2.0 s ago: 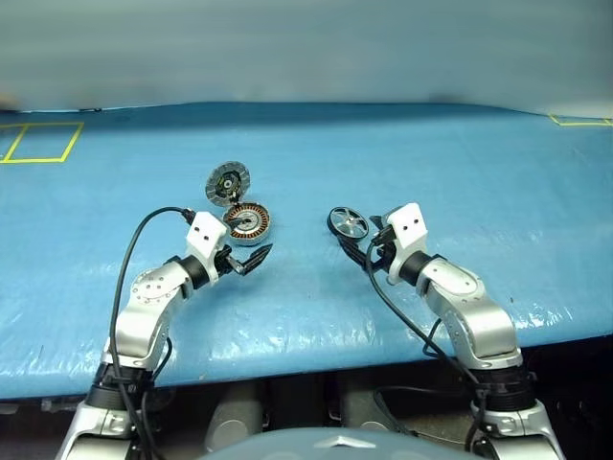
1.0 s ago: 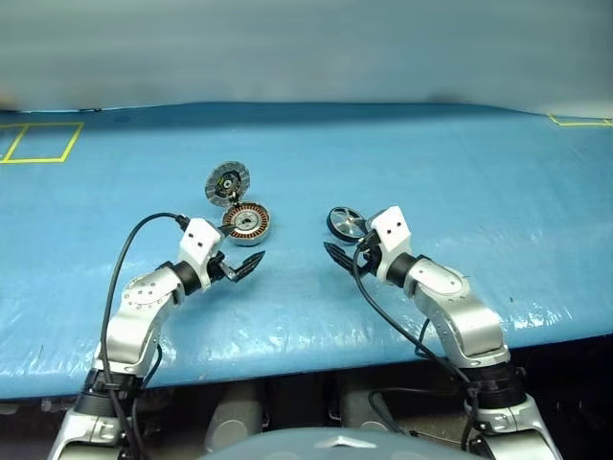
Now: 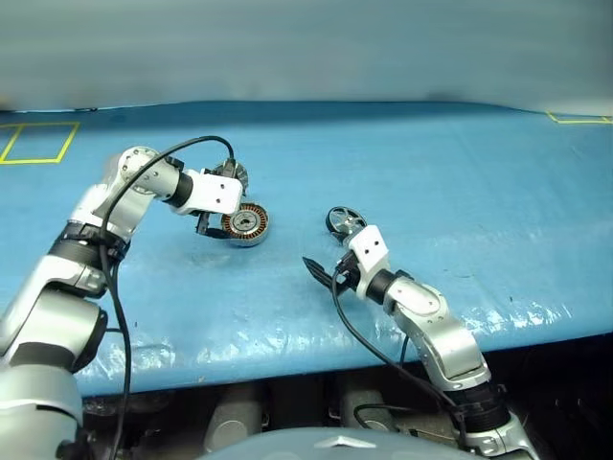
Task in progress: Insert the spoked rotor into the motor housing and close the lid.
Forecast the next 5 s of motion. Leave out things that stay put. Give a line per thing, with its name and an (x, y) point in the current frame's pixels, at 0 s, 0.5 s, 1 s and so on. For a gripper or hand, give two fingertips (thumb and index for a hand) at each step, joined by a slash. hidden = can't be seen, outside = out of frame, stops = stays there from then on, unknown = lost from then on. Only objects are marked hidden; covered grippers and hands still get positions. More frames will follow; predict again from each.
motor housing with copper coils: (246, 224) (246, 224) (246, 224) (246, 226) (245, 227) (258, 241) (276, 263) (287, 268) stops
round motor lid: (228, 183) (228, 183) (228, 183) (229, 184) (230, 185) (249, 197) (272, 214) (282, 219) stops
left gripper: (239, 199)/(239, 239) (245, 202)/(236, 241) (257, 210)/(239, 245) (258, 213)/(239, 248) (260, 216)/(240, 250) (269, 229)/(249, 263) (280, 250)/(258, 282) (286, 256)/(262, 288) (293, 250)/(268, 288) (312, 227)/(320, 274) (296, 246)/(315, 284)
right gripper: (303, 257)/(332, 233) (299, 243)/(331, 222) (303, 241)/(338, 221) (305, 243)/(340, 223) (307, 245)/(343, 225) (320, 258)/(356, 235) (331, 267)/(366, 244) (332, 268)/(367, 244) (340, 266)/(374, 243) (368, 265)/(406, 253) (377, 275)/(417, 266)

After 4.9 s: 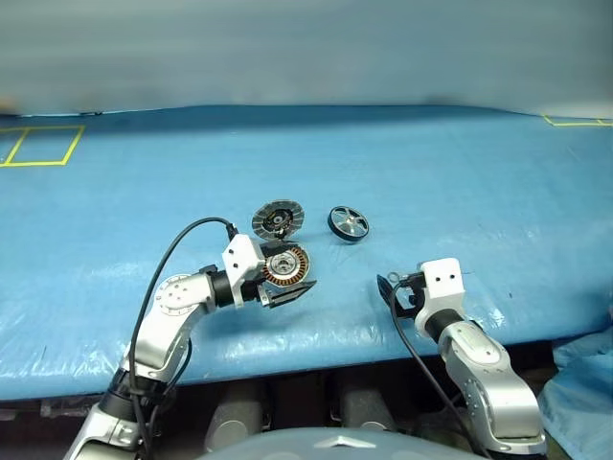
small metal ring: (394, 278) (394, 278) (391, 278) (349, 267) (306, 257) (292, 260) (283, 265) stops
left gripper: (299, 243)/(317, 282) (285, 257)/(306, 291) (287, 255)/(306, 289) (275, 256)/(296, 291) (262, 258)/(285, 292) (259, 258)/(282, 290) stops
right gripper: (377, 275)/(419, 265) (374, 277)/(412, 267) (385, 275)/(398, 273) (343, 266)/(354, 262) (302, 258)/(310, 250) (287, 261)/(296, 253) (276, 267)/(286, 257) (273, 267)/(284, 257) (268, 266)/(285, 249) (272, 263)/(284, 251) (276, 260)/(283, 255)

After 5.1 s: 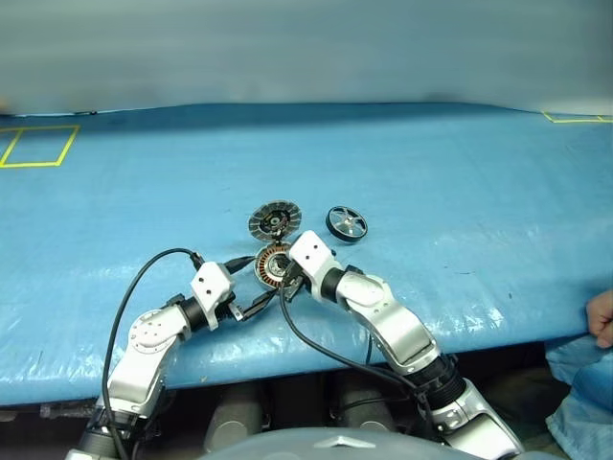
spoked rotor: (348, 224) (348, 224) (348, 224) (347, 224) (344, 224) (341, 225) (341, 225) (338, 224) (332, 221) (343, 218) (342, 219)
left gripper: (256, 257)/(279, 289) (256, 256)/(278, 288) (258, 254)/(279, 287) (260, 254)/(282, 287) (262, 253)/(283, 287) (261, 255)/(284, 287) (264, 249)/(286, 283) stops
right gripper: (276, 261)/(283, 256) (282, 266)/(289, 259) (281, 266)/(288, 259) (307, 248)/(313, 244) (335, 233)/(340, 230) (344, 228)/(350, 224) (344, 235)/(350, 230) (339, 238)/(345, 233) (334, 235)/(340, 231) (345, 234)/(351, 229) (344, 236)/(350, 232)

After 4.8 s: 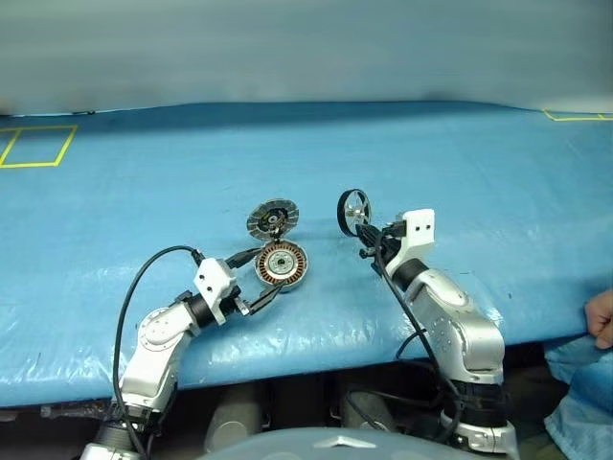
spoked rotor: (354, 213) (324, 228) (304, 246) (288, 248) (284, 253) (285, 253) (286, 253) (284, 257) (281, 262) stops
left gripper: (263, 249)/(286, 283) (261, 251)/(283, 286) (257, 258)/(279, 290) (257, 260)/(279, 292) (254, 260)/(277, 291) (253, 260)/(276, 291) (252, 260)/(276, 291) (252, 260)/(275, 291) (250, 260)/(274, 290) (244, 259)/(270, 288) (241, 259)/(267, 287)
right gripper: (356, 229)/(361, 224) (326, 246)/(332, 242) (311, 260)/(317, 255) (298, 261)/(303, 256) (293, 264)/(299, 259) (294, 264)/(300, 258) (295, 265)/(301, 258) (294, 265)/(303, 256) (288, 262)/(302, 248) (283, 254)/(294, 246) (284, 260)/(292, 254)

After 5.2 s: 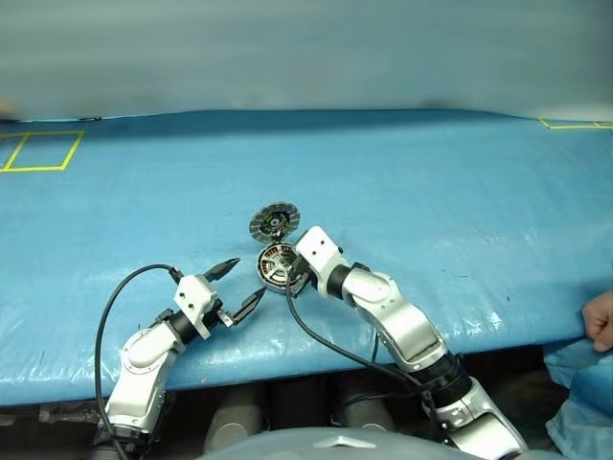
round motor lid: (274, 222) (272, 223) (269, 223) (265, 224) (263, 228) (267, 242) (272, 259) (275, 265) stops
left gripper: (240, 259)/(266, 287) (240, 258)/(266, 285) (239, 256)/(266, 284) (239, 253)/(265, 281) (234, 259)/(261, 287) (230, 264)/(257, 291) (228, 261)/(255, 288) (231, 255)/(258, 283) (233, 254)/(260, 283) (231, 258)/(259, 287) (230, 259)/(258, 287)
right gripper: (286, 266)/(293, 260) (297, 253)/(303, 248) (316, 244)/(321, 239) (338, 225)/(343, 219) (283, 209)/(287, 204) (254, 226)/(259, 222) (261, 260)/(265, 256) (267, 274)/(272, 268) (264, 267)/(280, 249) (266, 265)/(285, 244) (262, 267)/(281, 244)

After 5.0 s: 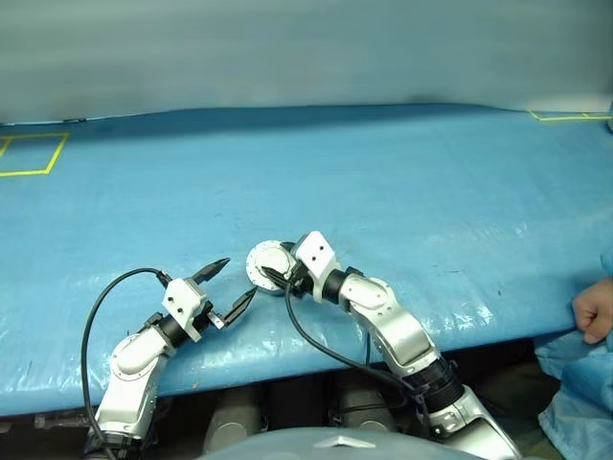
left gripper: (230, 259)/(258, 287) (234, 251)/(262, 279) (257, 249)/(280, 281) (259, 261)/(263, 269) (260, 264)/(262, 267) (258, 263)/(260, 266) (257, 268)/(259, 271) stops
right gripper: (262, 267)/(281, 244) (261, 257)/(282, 236) (292, 244)/(300, 239) (304, 242)/(310, 238) (306, 242)/(312, 238) (306, 242)/(312, 238) (307, 243)/(313, 239) (311, 246)/(313, 243) (306, 260)/(308, 257) (298, 262)/(300, 259) (292, 263)/(294, 260)
human hand: (587, 340)/(582, 326) (591, 344)/(585, 330) (591, 344)/(585, 330) (593, 346)/(587, 332) (593, 346)/(587, 332) (587, 345)/(582, 332) (583, 355)/(575, 341) (576, 356)/(562, 345) (566, 351)/(559, 338) (568, 345)/(565, 329) (562, 336)/(563, 320)

